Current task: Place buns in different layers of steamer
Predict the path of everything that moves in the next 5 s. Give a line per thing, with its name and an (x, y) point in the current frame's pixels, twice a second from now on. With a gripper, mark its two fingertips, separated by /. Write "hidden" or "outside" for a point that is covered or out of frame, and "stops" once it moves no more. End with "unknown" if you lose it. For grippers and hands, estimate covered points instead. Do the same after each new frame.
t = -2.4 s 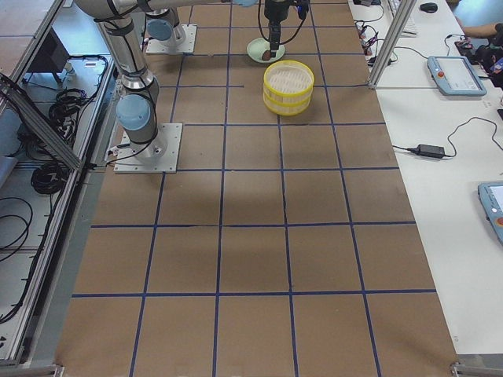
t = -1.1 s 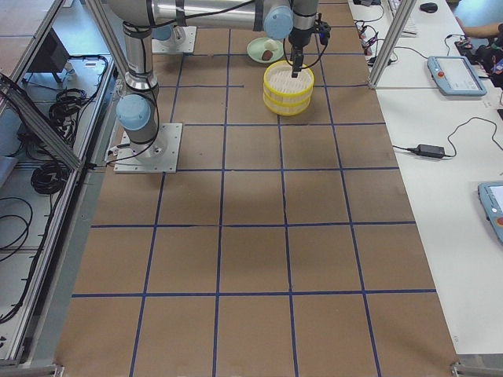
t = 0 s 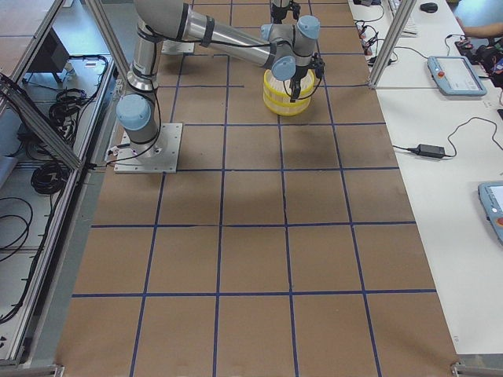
yellow steamer layer: (288, 82) (288, 82) (288, 82) (288, 82) (288, 82) (288, 82) (289, 82) (291, 93) (294, 104) (294, 113) (294, 120)
robot's left gripper: (274, 30)/(275, 41) (274, 35)/(273, 46) (274, 39)/(274, 44) (281, 32)/(281, 34) (282, 27)/(282, 28) (282, 29)/(282, 31) (282, 30)/(282, 31) (281, 32)/(282, 33) (284, 39)/(285, 40) (295, 62)/(296, 62) (293, 70)/(302, 71)
robot's right gripper: (292, 87)/(292, 101) (290, 94)/(291, 98) (290, 95)/(290, 97) (289, 89)/(289, 92) (288, 90)/(288, 94) (289, 88)/(289, 99) (287, 95)/(287, 97) (287, 94)/(287, 95) (294, 109)/(295, 110) (298, 134)/(298, 136) (298, 139)/(298, 140)

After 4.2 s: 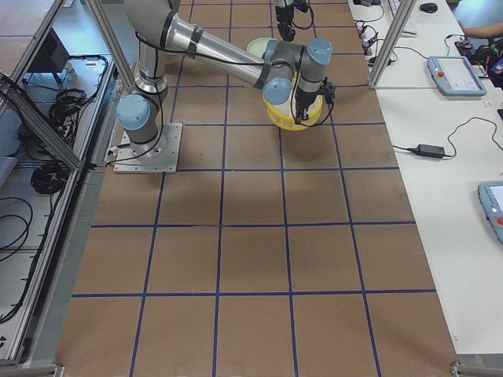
yellow steamer layer: (295, 108) (294, 115) (294, 122) (294, 107) (294, 87) (293, 82) (291, 81) (288, 81) stops
robot's left gripper: (287, 46)/(288, 47) (296, 70)/(298, 70) (293, 66)/(303, 68) (293, 41)/(297, 46) (284, 35)/(286, 42) (275, 41)/(277, 49) (270, 47)/(273, 55) (270, 50)/(272, 56) (272, 51)/(273, 52) (280, 36)/(280, 36) (284, 32)/(285, 32)
robot's right gripper: (297, 120)/(297, 122) (298, 138)/(298, 139) (298, 138)/(298, 140) (297, 129)/(297, 130) (292, 102)/(291, 104) (286, 92)/(285, 93) (283, 93)/(283, 94) (279, 94)/(279, 95) (279, 94)/(278, 95) (282, 90)/(279, 98) (290, 79)/(288, 94)

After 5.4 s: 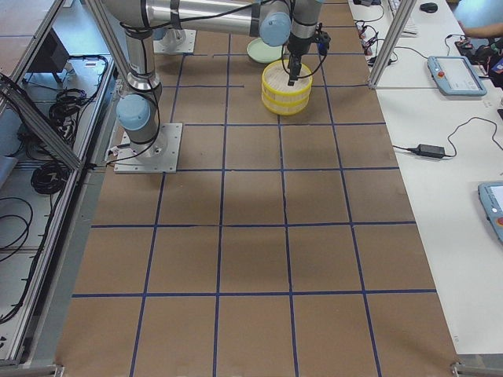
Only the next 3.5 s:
robot's left gripper: (293, 40)/(293, 40) (298, 57)/(301, 57) (296, 49)/(304, 49) (292, 18)/(295, 23) outside outside stops
robot's right gripper: (288, 62)/(289, 78) (272, 47)/(274, 63) (266, 48)/(267, 64) (265, 50)/(267, 66) (268, 52)/(270, 68) (275, 44)/(275, 59) stops

